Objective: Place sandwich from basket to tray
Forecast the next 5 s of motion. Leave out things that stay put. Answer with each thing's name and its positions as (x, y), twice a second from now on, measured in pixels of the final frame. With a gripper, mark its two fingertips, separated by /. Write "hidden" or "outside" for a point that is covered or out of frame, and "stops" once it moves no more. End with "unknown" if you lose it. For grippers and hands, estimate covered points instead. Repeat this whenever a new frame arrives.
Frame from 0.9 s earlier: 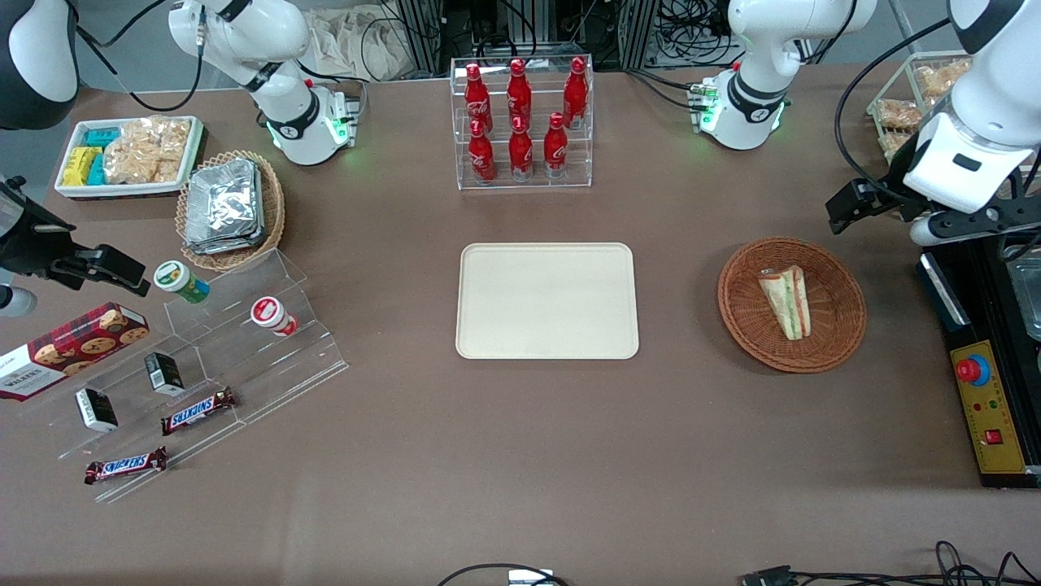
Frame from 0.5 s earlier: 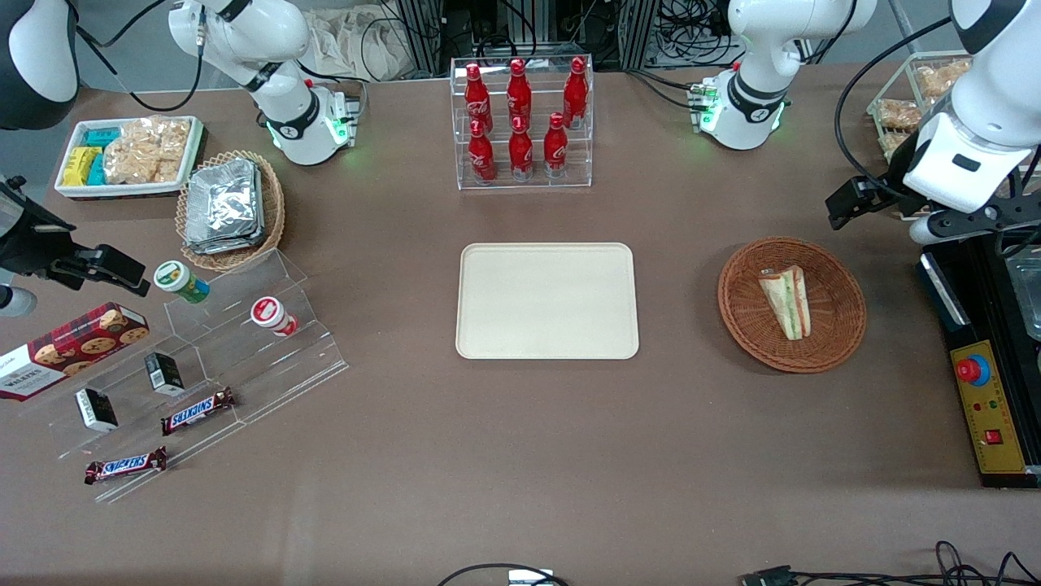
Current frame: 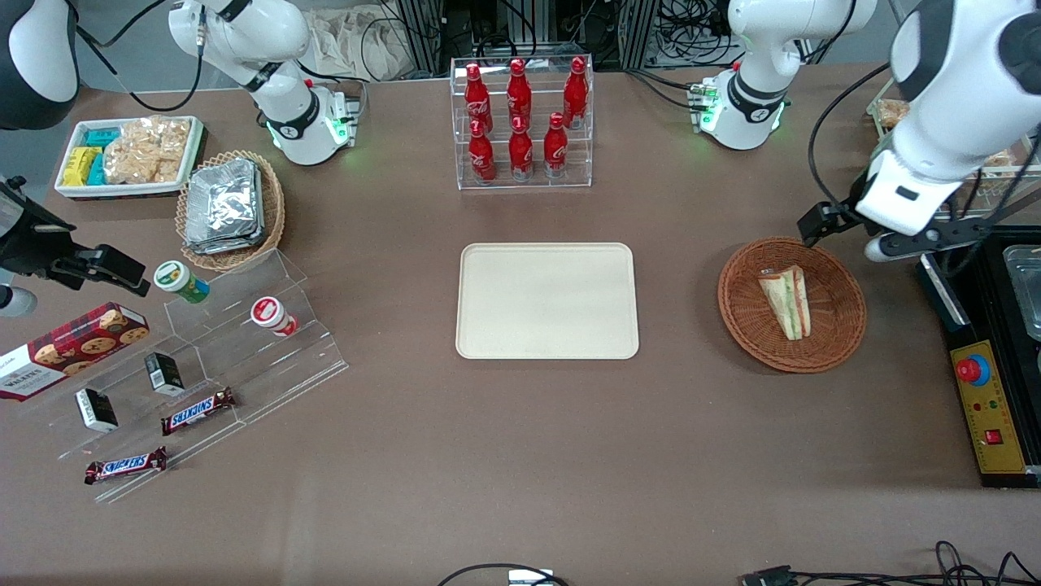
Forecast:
wrapped triangular sandwich: (786, 301) (786, 301) (786, 301) (786, 301) (787, 301) (805, 290) (847, 258) (780, 240) (660, 235) (612, 254) (614, 298)
gripper: (807, 244)/(864, 232) (775, 268)/(822, 258) (775, 283)/(818, 273) (768, 288)/(809, 279) (779, 288)/(794, 285) (800, 275)/(809, 273) (876, 224)/(887, 221) (789, 214)/(801, 214) (622, 181)/(633, 182) (608, 214)/(619, 215) (615, 270)/(624, 270)

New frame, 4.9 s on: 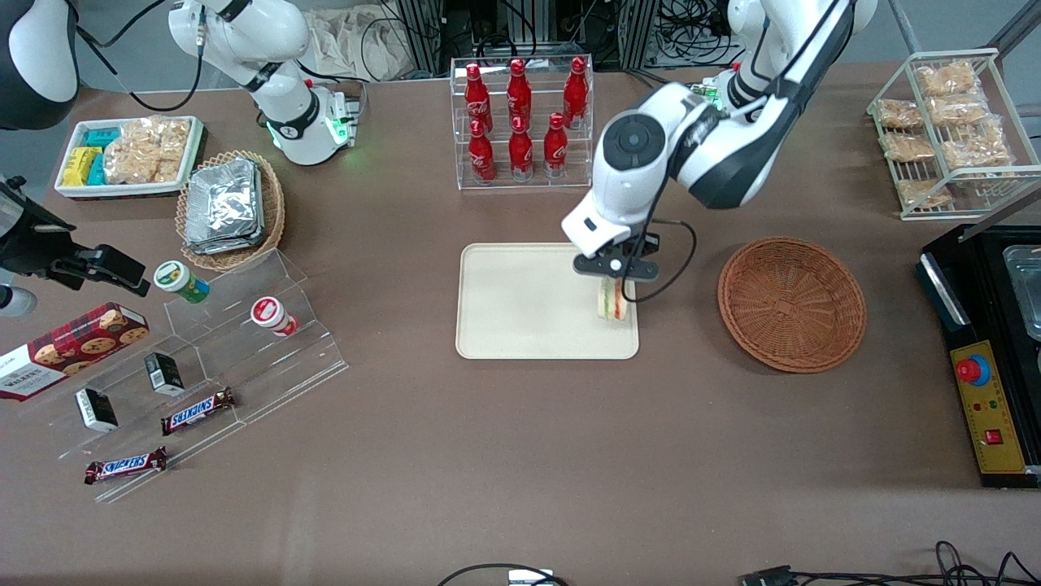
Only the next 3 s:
wrapped triangular sandwich: (613, 293) (615, 321) (611, 321) stops
gripper: (610, 261)/(620, 262) (609, 296)/(617, 296) (601, 298)/(615, 298) (588, 297)/(631, 295) (610, 286)/(659, 280) (712, 271)/(772, 265) (839, 254)/(902, 243)

